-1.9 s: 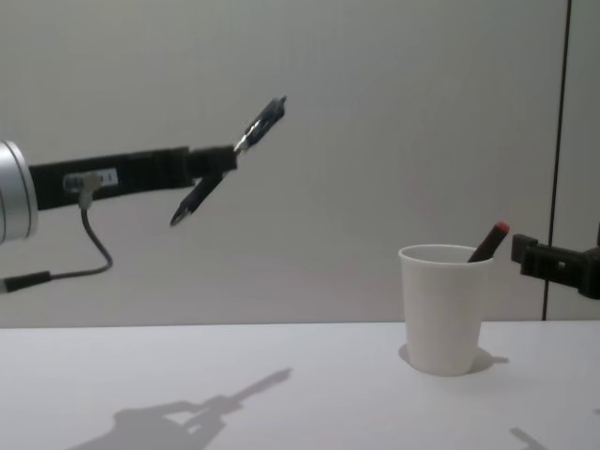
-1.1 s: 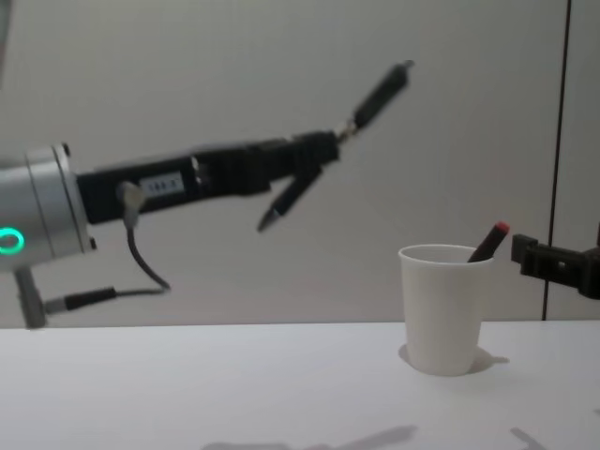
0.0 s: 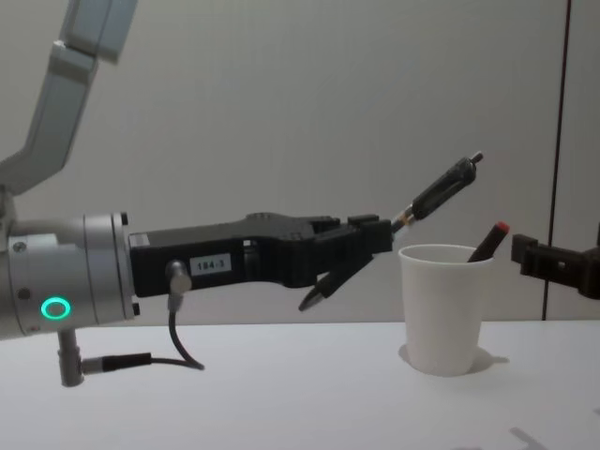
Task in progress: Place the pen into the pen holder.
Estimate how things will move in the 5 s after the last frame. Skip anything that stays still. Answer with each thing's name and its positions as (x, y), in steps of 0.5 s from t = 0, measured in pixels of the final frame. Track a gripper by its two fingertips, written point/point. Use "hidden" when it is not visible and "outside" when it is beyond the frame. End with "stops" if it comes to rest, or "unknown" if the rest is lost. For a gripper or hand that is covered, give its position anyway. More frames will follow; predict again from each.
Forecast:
right gripper: (517, 247)/(598, 234) (518, 236)/(596, 236) (519, 224)/(591, 237) (516, 206)/(571, 238) (496, 186)/(545, 234) (467, 187)/(520, 241) (428, 196)/(479, 250) (404, 196)/(458, 253) (386, 186)/(440, 245) (374, 177)/(427, 237) (373, 174)/(426, 235)

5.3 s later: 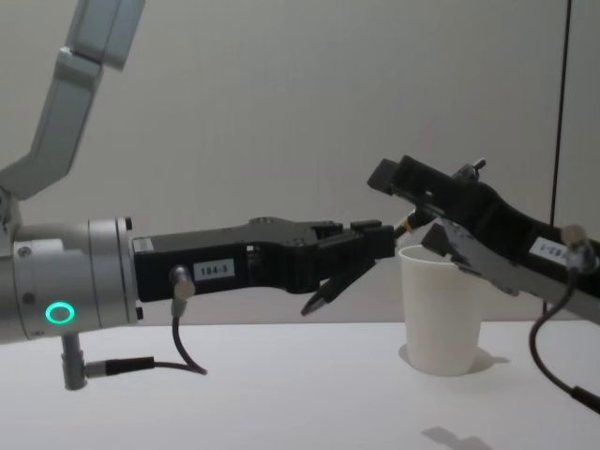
black ballpoint pen: (394, 237) (394, 237) (394, 237) (394, 237) (394, 239) (403, 247) (414, 258) (432, 252) (502, 224) (551, 184) (540, 131)
left gripper: (391, 242)/(379, 232) (391, 242)/(379, 232) (391, 242)/(379, 232) (391, 242)/(379, 232) (392, 243)/(379, 233) (401, 246)/(376, 231) (412, 249)/(370, 229) (419, 254)/(360, 227) stops
right gripper: (377, 172)/(428, 234) (390, 168)/(441, 232) (398, 168)/(446, 229) (408, 178)/(436, 220) (418, 188)/(425, 209) (420, 191)/(425, 209) (421, 193)/(428, 211) (438, 187)/(445, 205) (505, 163)/(514, 180) (550, 126)/(561, 140) (532, 83)/(545, 91)

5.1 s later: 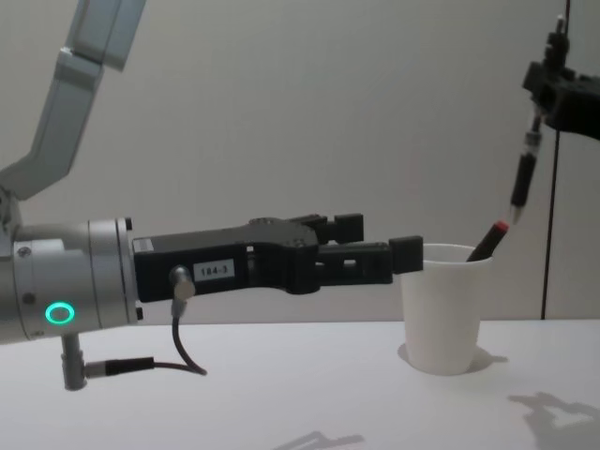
black ballpoint pen: (538, 120) (501, 120) (474, 162) (453, 231) (435, 288) (428, 296) stops
left gripper: (419, 254)/(360, 227) (419, 254)/(360, 227) (419, 254)/(360, 227) (419, 254)/(360, 227) (419, 254)/(360, 227) (419, 254)/(360, 227) (419, 254)/(360, 227) (419, 254)/(360, 227) (417, 255)/(356, 228) (405, 261)/(337, 232) (383, 260)/(309, 230)
right gripper: (528, 75)/(542, 82) (490, 80)/(504, 83) (460, 106)/(479, 105) (436, 144)/(462, 142) (413, 175)/(451, 171) (397, 173)/(466, 166) (411, 147)/(489, 143) (449, 127)/(529, 126) (491, 130)/(575, 130) (499, 165)/(585, 162) (510, 219)/(596, 210)

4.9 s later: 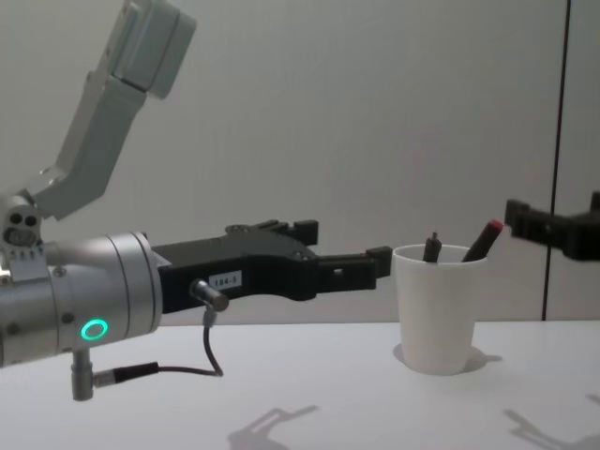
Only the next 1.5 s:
left gripper: (388, 262)/(315, 232) (362, 255)/(284, 225) (331, 242)/(248, 213) (304, 230)/(217, 200)
right gripper: (509, 212)/(595, 203) (516, 247)/(598, 234) stops

